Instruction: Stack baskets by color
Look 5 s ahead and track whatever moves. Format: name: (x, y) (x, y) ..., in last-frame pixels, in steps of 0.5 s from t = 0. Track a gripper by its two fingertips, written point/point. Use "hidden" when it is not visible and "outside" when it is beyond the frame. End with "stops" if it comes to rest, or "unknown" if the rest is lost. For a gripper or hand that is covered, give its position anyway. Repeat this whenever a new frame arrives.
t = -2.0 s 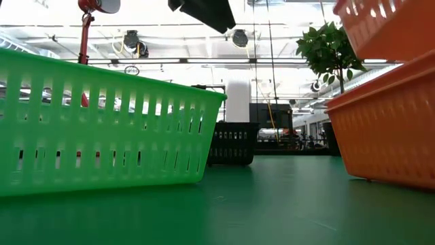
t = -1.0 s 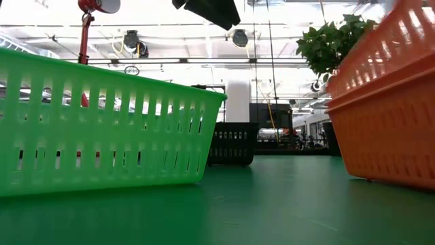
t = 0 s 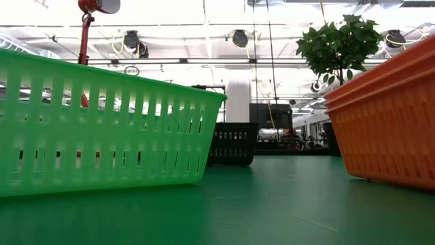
green plastic basket: (103, 125) (103, 125) (87, 126) (153, 46) (193, 33) (202, 35) (207, 40) (227, 44) (251, 48) (271, 51) hidden
robot's right gripper: outside outside outside outside outside (230, 35)/(239, 43) (238, 62)/(240, 63) (238, 59)/(239, 61) (236, 61)/(238, 64) (263, 10)/(263, 11) outside

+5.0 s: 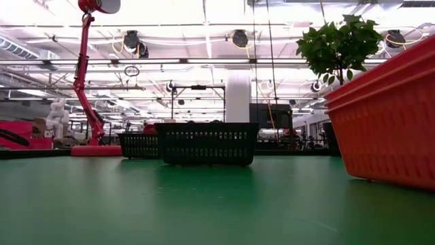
robot's left gripper: outside outside outside outside outside outside outside outside (183, 30)/(184, 30) (162, 102)/(160, 107) (156, 131)/(151, 139)
robot's right gripper: outside outside outside outside outside outside outside outside outside (410, 2)/(395, 12) (410, 6)/(395, 16)

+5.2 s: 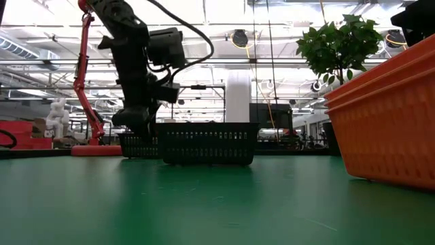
black plastic basket: (155, 146) (159, 135) (179, 85) (195, 66) (210, 61) (212, 98) (211, 131) (210, 136) stops
robot's left gripper: (155, 138)/(150, 145) (153, 130)/(152, 131) (158, 77)/(157, 77) (148, 65)/(147, 66) (167, 62)/(165, 63) (169, 96)/(169, 96) (164, 119)/(163, 119) (181, 111)/(160, 121) (173, 88)/(155, 97) (153, 75)/(150, 75) (134, 57)/(133, 57)
robot's right gripper: (410, 6)/(395, 16) (409, 6)/(395, 16) (405, 8)/(391, 18) (373, 31)/(365, 38) (377, 24)/(367, 32) (370, 34)/(362, 41) (372, 33)/(364, 40) (372, 33)/(364, 40) (367, 35)/(359, 41) (348, 38)/(348, 38) (347, 63)/(347, 63)

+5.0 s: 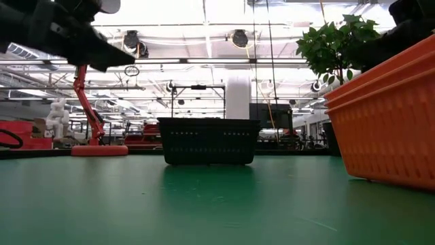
robot's left gripper: (134, 57)/(133, 57) (115, 60)/(115, 60) (109, 60)/(109, 60) (113, 56)/(113, 56) (114, 57)/(114, 57) (114, 58)/(114, 58) (111, 55)/(111, 54) (97, 43)/(97, 42) (95, 44)/(95, 44) (103, 57)/(102, 57) (105, 59)/(104, 59)
robot's right gripper: (347, 63)/(347, 63) (352, 45)/(352, 45) (358, 36)/(358, 36) (360, 35)/(360, 35) (348, 53)/(348, 53) (344, 64)/(344, 64) stops

